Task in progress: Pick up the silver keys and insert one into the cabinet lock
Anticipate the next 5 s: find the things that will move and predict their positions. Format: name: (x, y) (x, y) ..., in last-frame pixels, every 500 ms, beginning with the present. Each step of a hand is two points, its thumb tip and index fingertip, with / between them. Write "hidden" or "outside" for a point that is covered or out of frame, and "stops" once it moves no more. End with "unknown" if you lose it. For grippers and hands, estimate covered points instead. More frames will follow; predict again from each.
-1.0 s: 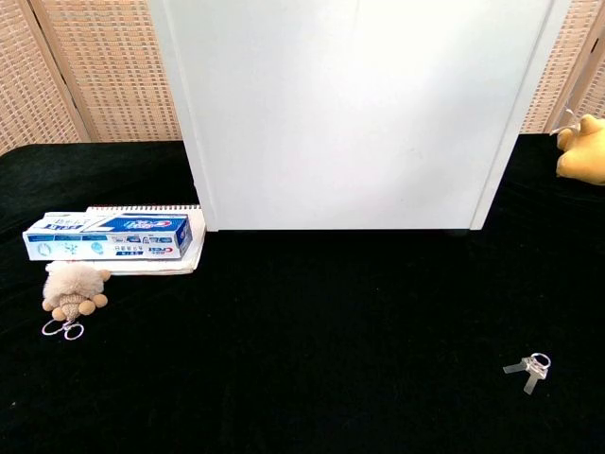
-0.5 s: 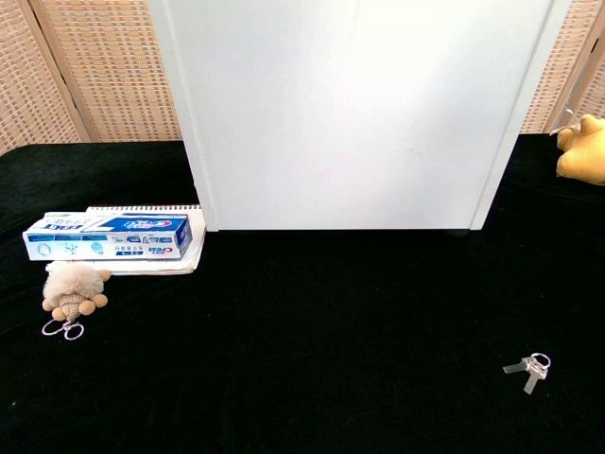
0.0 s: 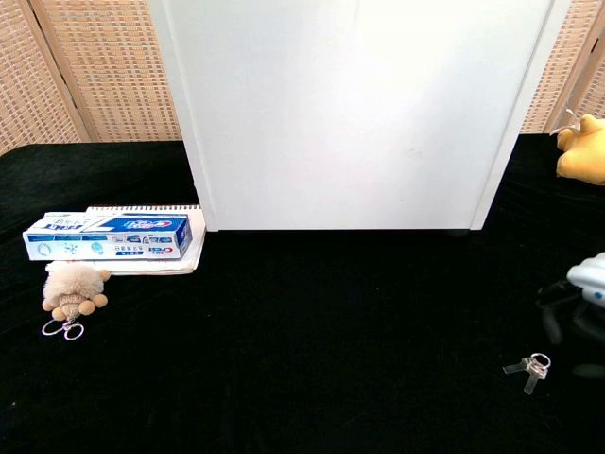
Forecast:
silver keys on a ring: (531, 370) (531, 370) (531, 370) (531, 370) (532, 371) (525, 362) (511, 322) (499, 227) (461, 117) (424, 28) (381, 11)
five-fingered robot hand: (575, 371)/(557, 341) (555, 380)/(544, 362) (548, 373)/(542, 363) (549, 373)/(542, 364) (551, 373)/(547, 366) (544, 360)/(540, 355) (532, 324)/(527, 319) (518, 222)/(514, 217) (477, 103)/(473, 99) (439, 16)/(433, 15) (396, 0)/(389, 0)

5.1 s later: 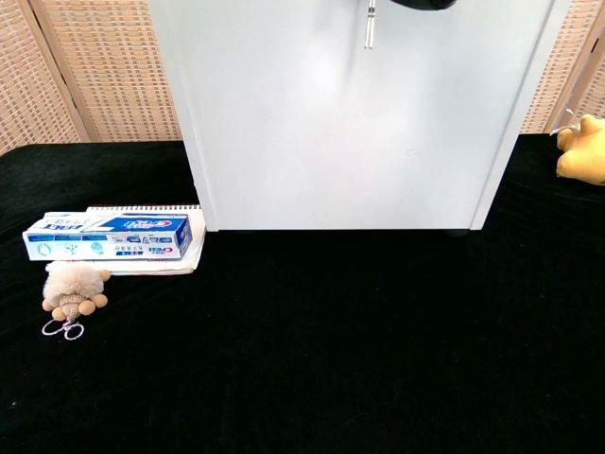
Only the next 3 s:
silver keys on a ring: (372, 11) (352, 3) (355, 1) (365, 2) (375, 1) (370, 10) (360, 16)
five-fingered robot hand: (387, 0)/(380, 0) (369, 0)/(362, 0) (372, 0)/(366, 0) (381, 0)/(374, 0) (388, 0)/(381, 0) outside outside

